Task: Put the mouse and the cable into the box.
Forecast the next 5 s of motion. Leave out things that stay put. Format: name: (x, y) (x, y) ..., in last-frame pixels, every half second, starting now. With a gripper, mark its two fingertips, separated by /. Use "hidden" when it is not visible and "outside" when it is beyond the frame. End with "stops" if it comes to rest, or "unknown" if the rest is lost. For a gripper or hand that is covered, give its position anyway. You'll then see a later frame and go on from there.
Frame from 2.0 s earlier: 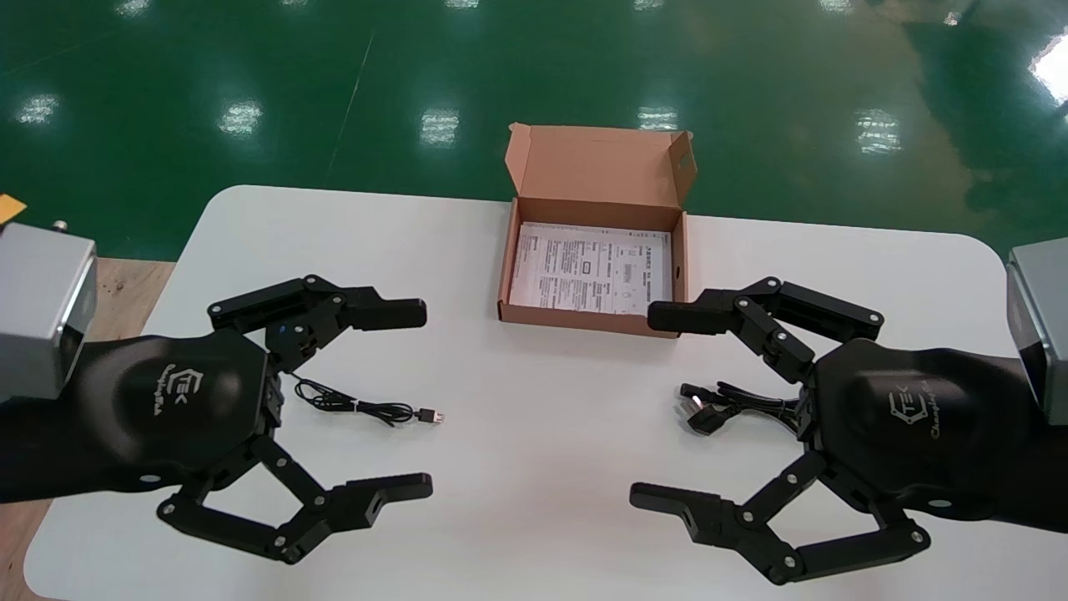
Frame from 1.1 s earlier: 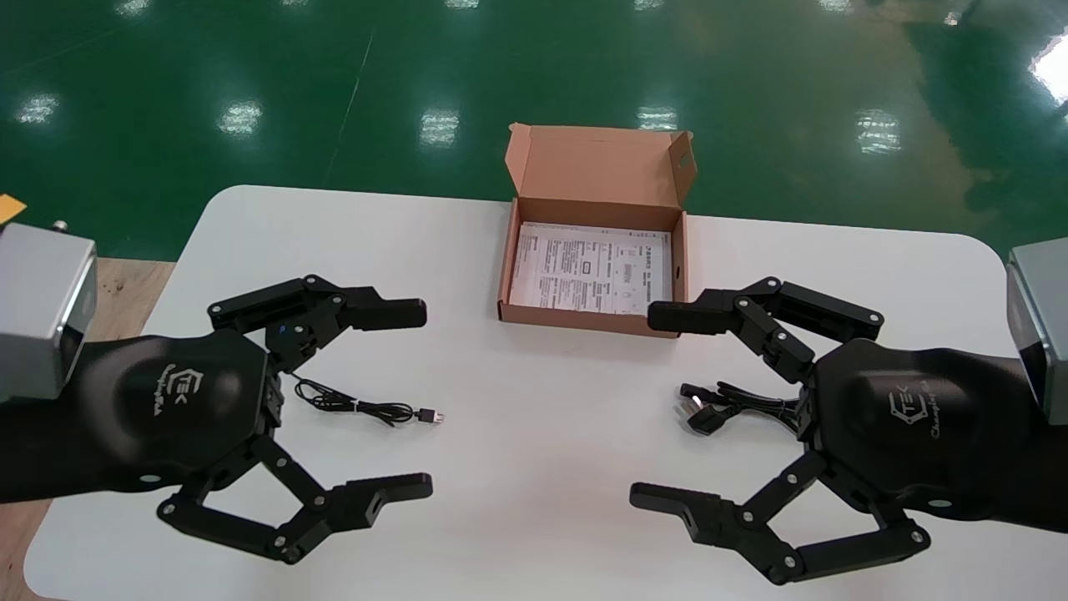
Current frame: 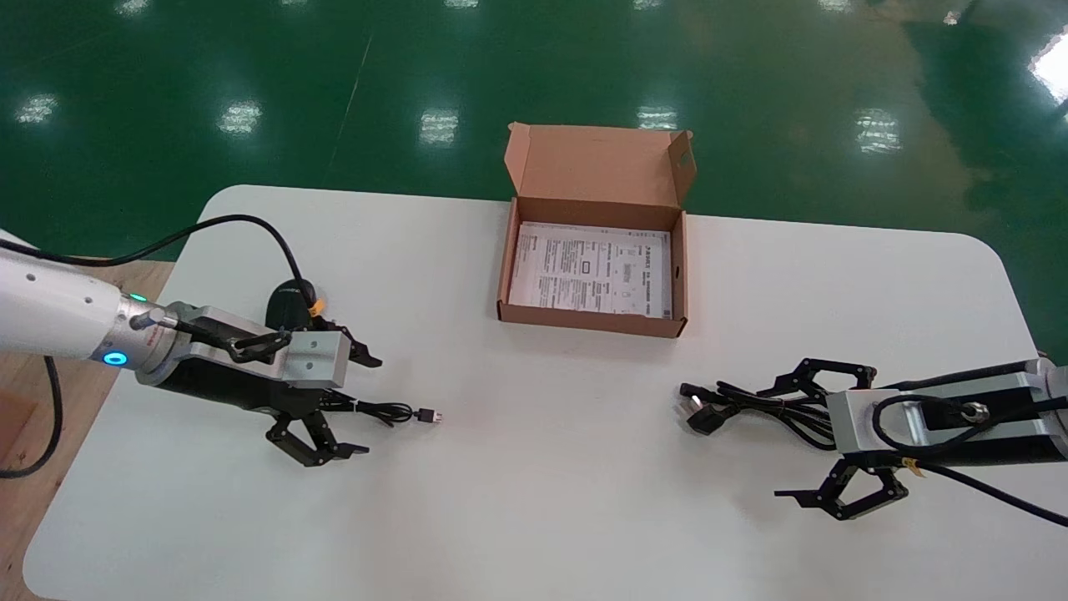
black wired mouse: (292, 316) (292, 316) (292, 316) (292, 316) (292, 316) (317, 259) (349, 176) (341, 139) (333, 101) (350, 95) (509, 196)
black bundled power cable: (769, 414) (769, 414) (769, 414) (769, 408) (768, 402) (742, 310) (700, 197) (663, 222) (625, 247) (602, 265) (604, 270)
robot's left gripper: (362, 447)/(376, 377) (344, 440)/(358, 375) (345, 438)/(359, 375) (351, 432)/(361, 383) (359, 419)/(363, 397) (356, 329)/(357, 322) (349, 11)/(347, 2) outside outside outside (526, 85)/(527, 76)
robot's right gripper: (770, 447)/(762, 372) (784, 412)/(780, 345) (784, 411)/(780, 347) (778, 402)/(775, 355) (773, 388)/(772, 368) (772, 319)/(773, 311) (689, 179)/(691, 171) (641, 201)/(642, 195) (619, 226)/(620, 219) (613, 243)/(614, 234) (689, 200)/(695, 175)

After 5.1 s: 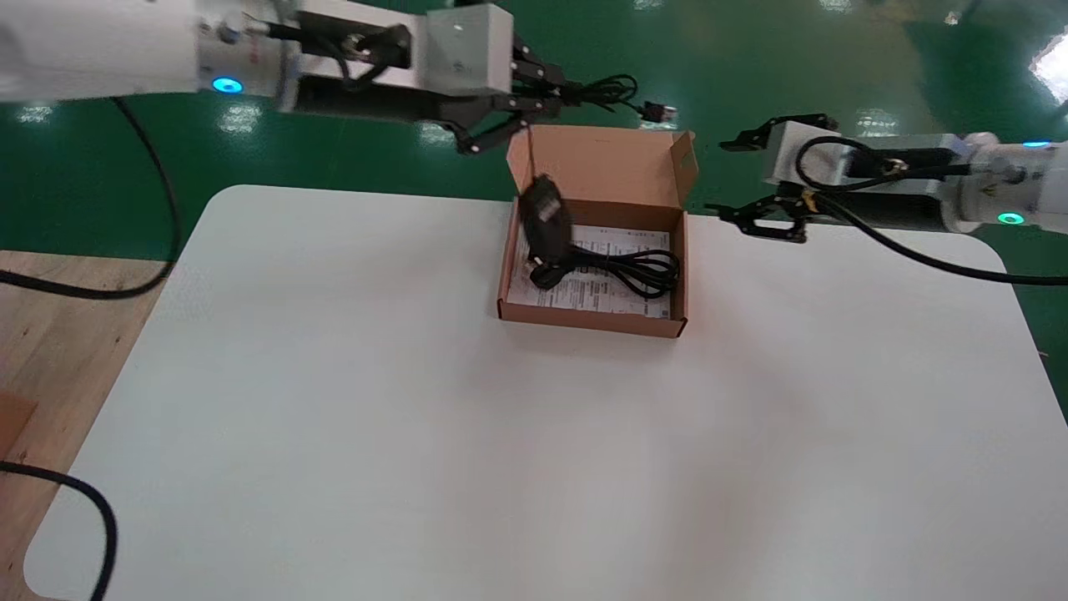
black wired mouse: (546, 219) (586, 219) (594, 232) stops
robot's left gripper: (557, 105)/(558, 97) (605, 187)/(605, 180) (585, 248)/(584, 243) (580, 250)/(579, 245) (580, 254)/(579, 245) (581, 269)/(578, 240) (588, 308)/(571, 255) (568, 328)/(541, 258) (512, 360)/(487, 272) (423, 464)/(416, 334) (398, 505)/(399, 359)
robot's right gripper: (720, 196)/(729, 164) (866, 220)/(890, 161) (950, 230)/(982, 154) (1011, 245)/(1042, 163) (995, 262)/(1021, 180) (981, 255)/(1009, 174) (878, 242)/(911, 164) (782, 252)/(816, 174) (708, 300)/(738, 212) (661, 416)/(677, 294) (657, 456)/(668, 319)

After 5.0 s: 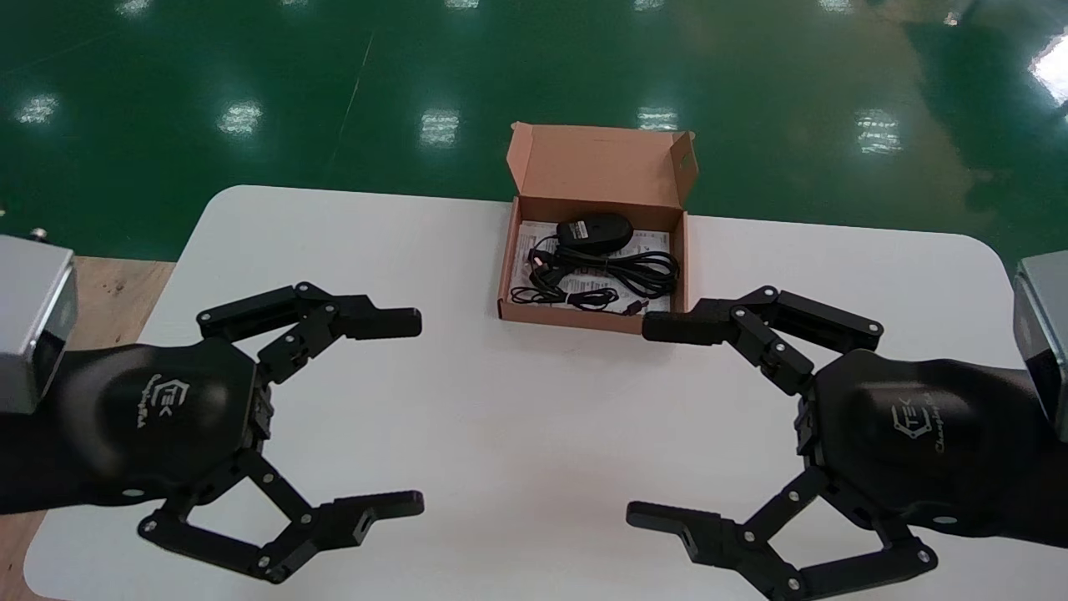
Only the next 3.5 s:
robot's left gripper: (398, 505)/(399, 359) (405, 491)/(404, 350) stops

